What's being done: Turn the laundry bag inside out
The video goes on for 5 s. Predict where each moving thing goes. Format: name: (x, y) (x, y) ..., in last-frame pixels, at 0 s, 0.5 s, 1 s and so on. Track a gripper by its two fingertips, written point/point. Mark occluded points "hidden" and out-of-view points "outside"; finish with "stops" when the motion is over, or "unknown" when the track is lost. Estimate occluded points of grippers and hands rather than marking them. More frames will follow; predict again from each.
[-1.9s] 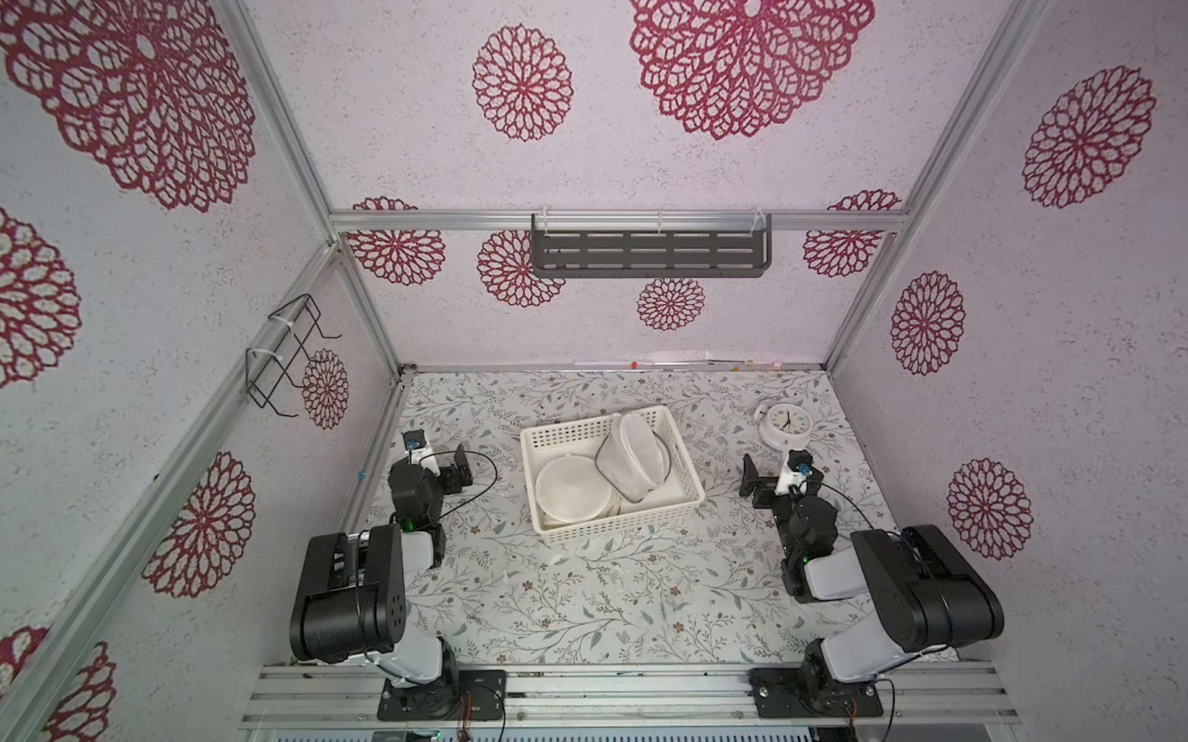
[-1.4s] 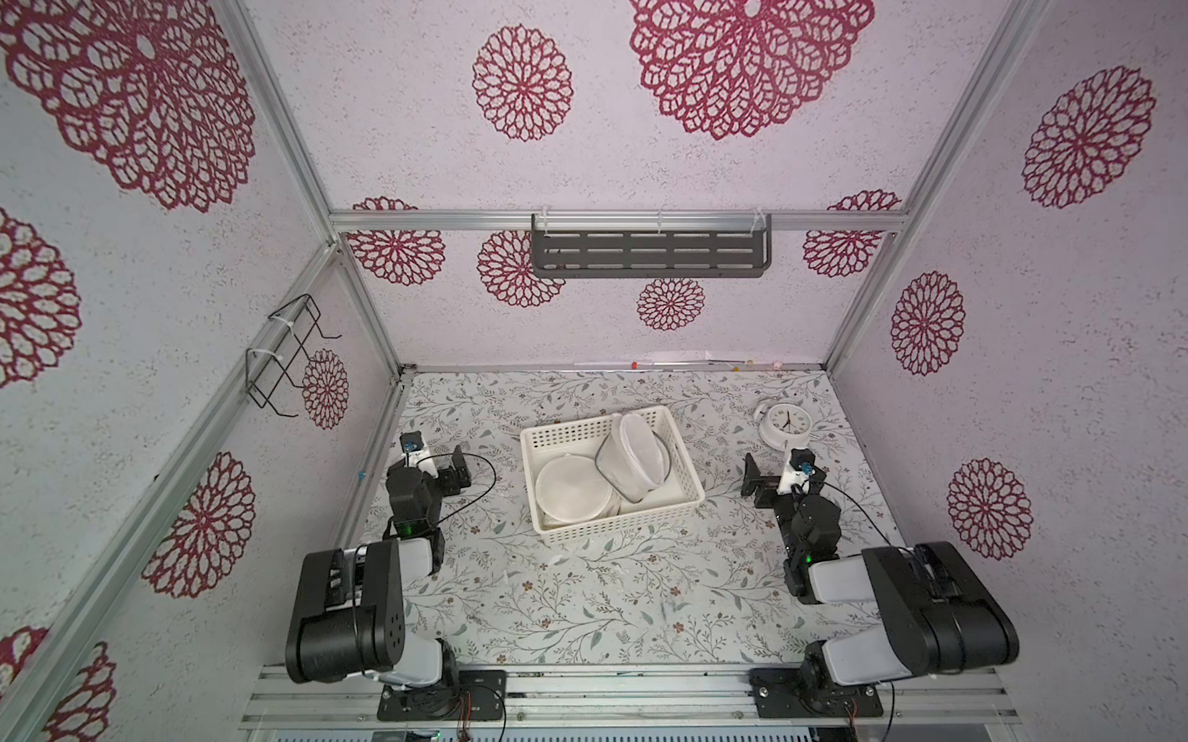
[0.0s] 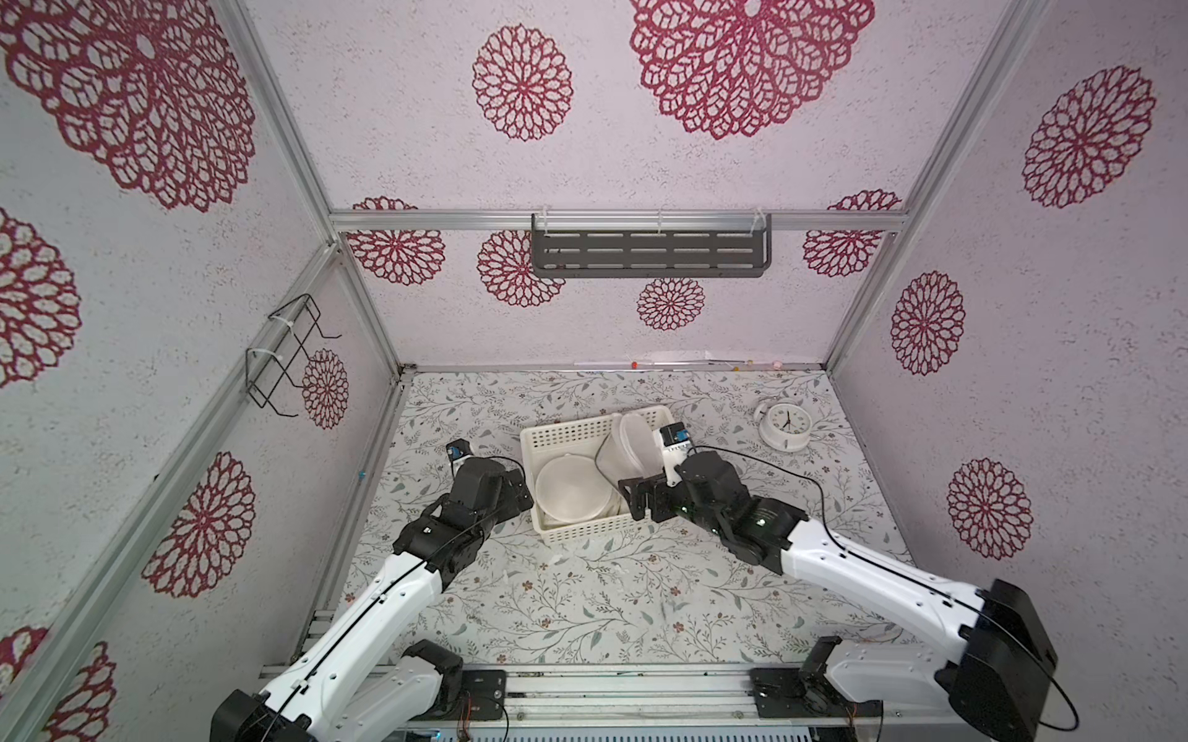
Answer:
white mesh laundry bag with grey trim: (633, 456) (633, 456) (635, 456) (663, 422) (688, 410) (689, 421) (681, 427) (665, 440) (660, 454) (655, 467) (634, 481)
white plastic basket: (609, 471) (609, 471) (613, 470) (614, 469) (614, 469) (606, 464) (590, 454) (566, 447) stops
flat round white mesh bag: (574, 488) (574, 488) (577, 484) (579, 482) (579, 482) (576, 477) (567, 467) (547, 460) stops
robot's left gripper: (475, 500)/(521, 481) (495, 489)/(529, 475) (523, 470)/(533, 467) (510, 448)/(511, 447) (496, 443)/(528, 430) (526, 468)/(545, 462) (497, 456)/(502, 454) (478, 433)/(512, 425) (527, 417)/(569, 440) (579, 452)/(604, 506) (586, 456)/(608, 509)
robot's right gripper: (621, 483)/(664, 470) (606, 461)/(641, 454) (633, 453)/(635, 452) (672, 410)/(674, 410) (713, 421)/(715, 421) (709, 425)/(710, 425) (701, 431)/(703, 431) (683, 444)/(685, 443) (697, 453)/(699, 452) (678, 469)/(679, 468) (642, 490)/(644, 489)

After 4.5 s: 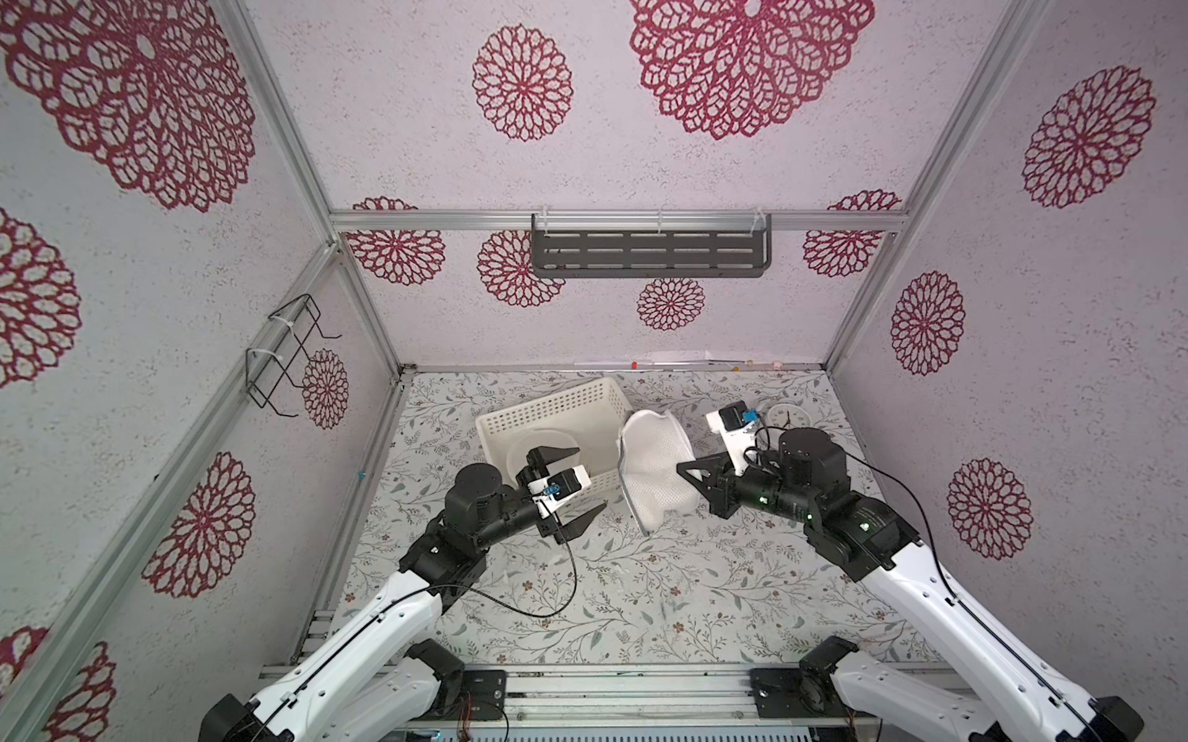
white mesh laundry bag with grey trim: (655, 467) (634, 481) (623, 492) (616, 513) (614, 519) (616, 512) (617, 503) (619, 498) (624, 507) stops
robot's left gripper: (579, 452)/(604, 506) (586, 456)/(608, 509) (590, 455)/(610, 504) (600, 450)/(616, 497) (611, 469)/(617, 505) (616, 476)/(619, 505) (611, 493)/(612, 496) (607, 485)/(608, 487) (611, 490)/(612, 492) (610, 499)/(611, 501) (619, 509)/(620, 512)
robot's right gripper: (678, 468)/(679, 468) (642, 490)/(644, 489) (640, 476)/(641, 474) (623, 504)/(624, 502) (626, 519)/(627, 516) (627, 515)/(629, 508) (617, 505)/(621, 489) (674, 514)/(712, 469) (656, 503)/(679, 477) (675, 473)/(677, 472) (661, 438)/(663, 437)

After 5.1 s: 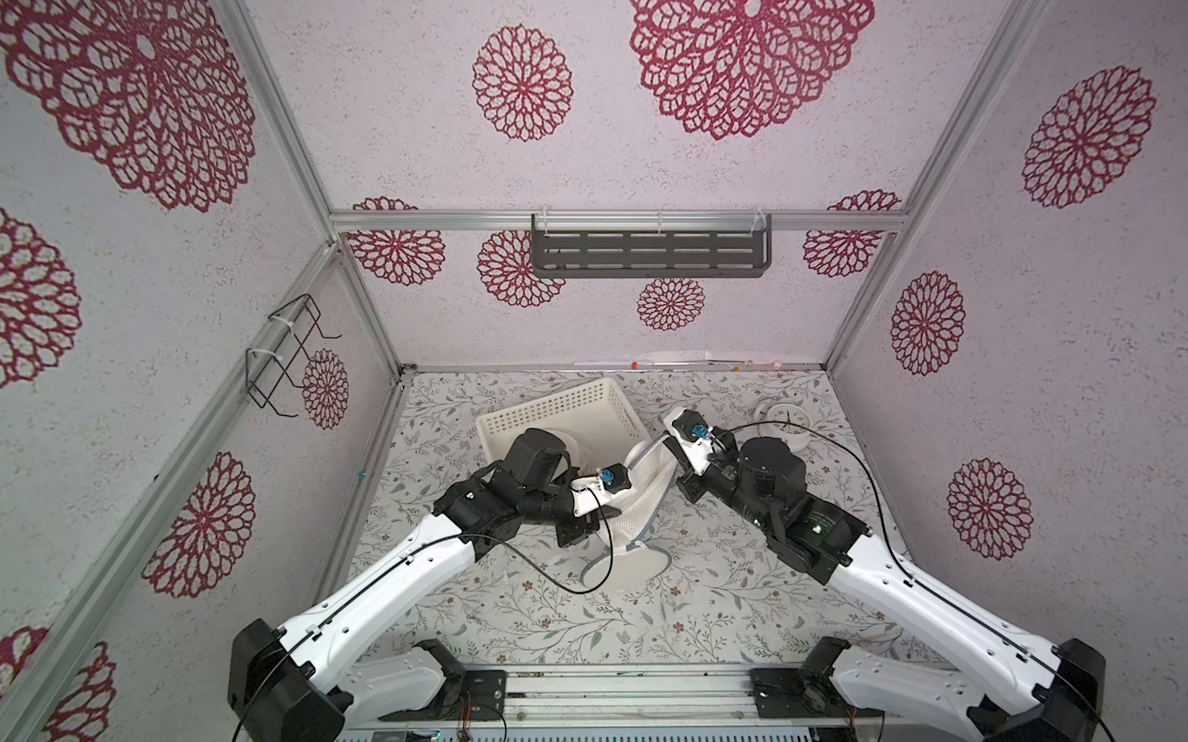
white mesh laundry bag with grey trim: (633, 510) (605, 517) (614, 525) (615, 530) (611, 516) (613, 498) (616, 480) (611, 495) (611, 505) (605, 521) (622, 513)
robot's left gripper: (617, 513)/(618, 515) (597, 510)/(597, 513) (610, 518)/(611, 522) (604, 500)/(611, 530) (593, 463)/(623, 510) (587, 441)/(623, 484) (599, 424)/(634, 466) (595, 421)/(621, 458) (604, 441)/(618, 474) (609, 466)/(609, 468) (604, 464)/(605, 466)
robot's right gripper: (664, 435)/(666, 434) (664, 493)/(693, 460) (648, 511)/(669, 464) (650, 503)/(651, 498) (646, 488)/(647, 486) (651, 476)/(652, 474) (646, 475)/(648, 473) (647, 478)/(648, 476) (639, 490)/(640, 487) (634, 491)/(637, 482) (666, 503)/(694, 466)

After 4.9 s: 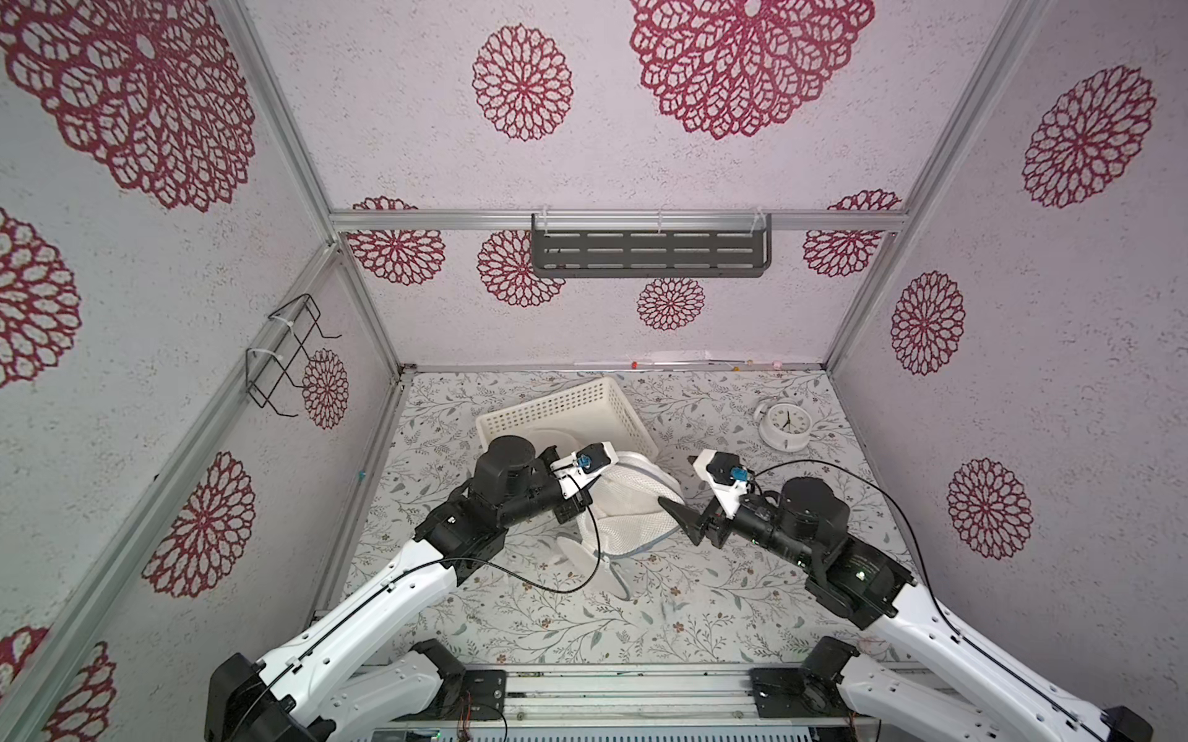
white mesh laundry bag with grey trim: (622, 514) (621, 509) (631, 501) (631, 493) (625, 488) (622, 486) (619, 484) (618, 475) (621, 471) (629, 474) (637, 497)
robot's left gripper: (606, 466)/(607, 467) (601, 458)/(602, 460) (604, 472)/(605, 474) (607, 476)/(608, 478) (621, 472)/(622, 473) (612, 462)/(613, 462) (605, 454)/(605, 453) (611, 448)/(611, 448) (614, 446)/(614, 446) (597, 460)/(603, 447) (519, 448)/(562, 467)
robot's right gripper: (660, 500)/(688, 461) (653, 496)/(668, 475) (669, 449)/(671, 448) (662, 460)/(680, 448) (653, 451)/(678, 436) (629, 440)/(660, 424) (656, 467)/(688, 444) (617, 494)/(643, 461) (607, 473)/(628, 450) (625, 465)/(628, 462) (665, 497)/(667, 493)

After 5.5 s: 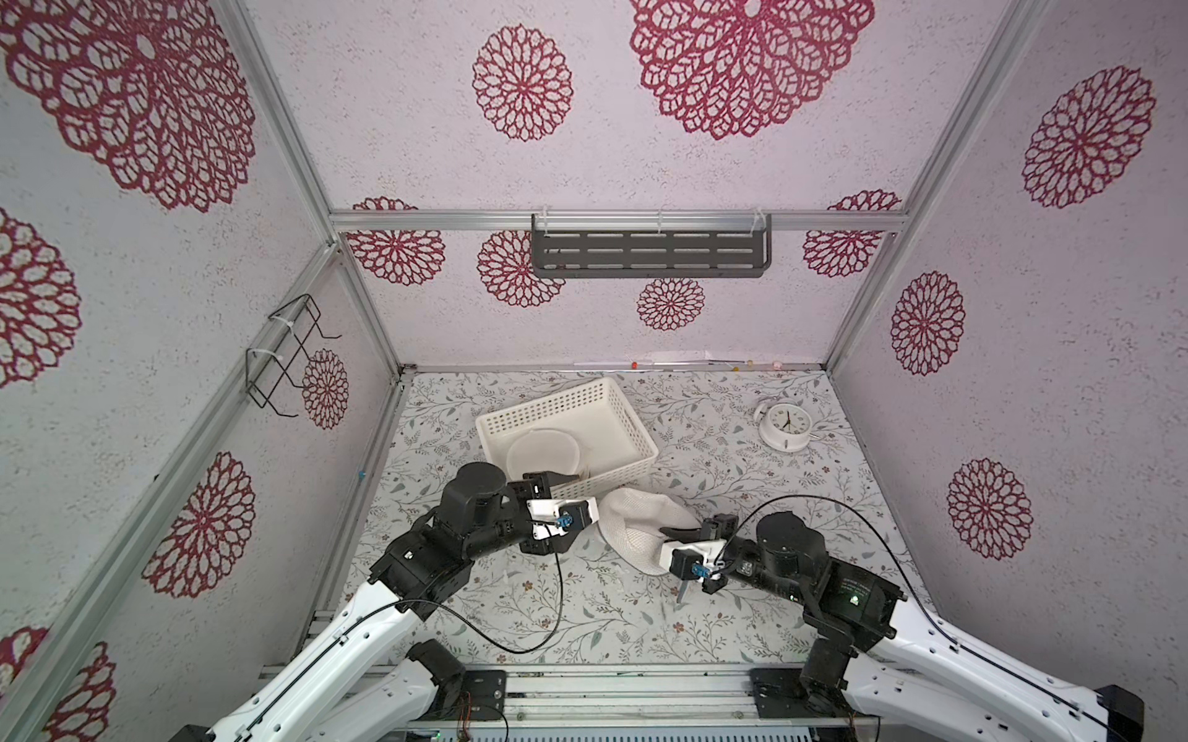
white mesh laundry bag with grey trim: (646, 529) (645, 533) (642, 532) (646, 525) (651, 507) (653, 491) (657, 483) (648, 494) (637, 500) (616, 490) (614, 491)
robot's left gripper: (577, 478)/(586, 521) (585, 492)/(586, 536) (589, 499)/(588, 530) (588, 504)/(588, 505) (577, 498)/(578, 499) (623, 536)/(623, 538) (562, 475)/(601, 501) (603, 487)/(623, 467) (604, 489)/(613, 472) (596, 475)/(596, 474) (595, 470)/(596, 470)
robot's right gripper: (661, 535)/(661, 531) (658, 536)/(658, 533) (653, 535)/(654, 531) (660, 530)/(661, 526) (689, 496)/(691, 494) (674, 457)/(677, 455) (680, 485)/(683, 483) (658, 501)/(660, 498) (638, 524)/(640, 521) (609, 551)/(630, 513) (645, 475)/(674, 460)

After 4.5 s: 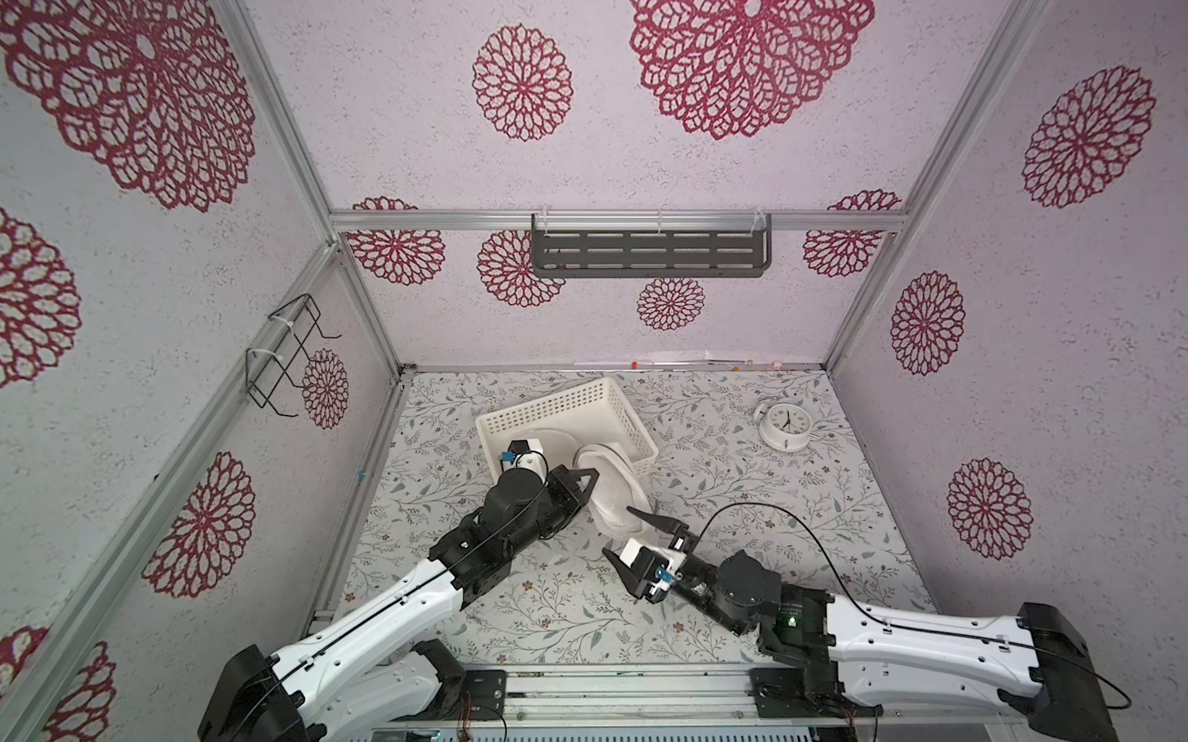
white mesh laundry bag with grey trim: (614, 490) (614, 492) (620, 497) (631, 499) (643, 511) (647, 489) (648, 462) (654, 451) (654, 479) (654, 506) (657, 507)
robot's left gripper: (595, 475)/(595, 474) (597, 471)/(597, 471) (607, 477)/(607, 477) (609, 480)/(609, 480) (630, 493)/(631, 493) (625, 461)/(626, 462) (623, 435)/(623, 435) (623, 421)/(623, 421) (622, 459)/(622, 459) (634, 470)/(634, 470) (635, 473)/(634, 473)
robot's right gripper: (605, 550)/(628, 509) (643, 476)/(671, 462) (637, 474)/(652, 468) (654, 463)/(655, 463) (677, 463)/(678, 462) (693, 469)/(715, 464) (689, 488)/(702, 481) (681, 494)/(696, 484) (693, 424)/(711, 412) (672, 435)/(673, 434) (703, 453)/(719, 440)

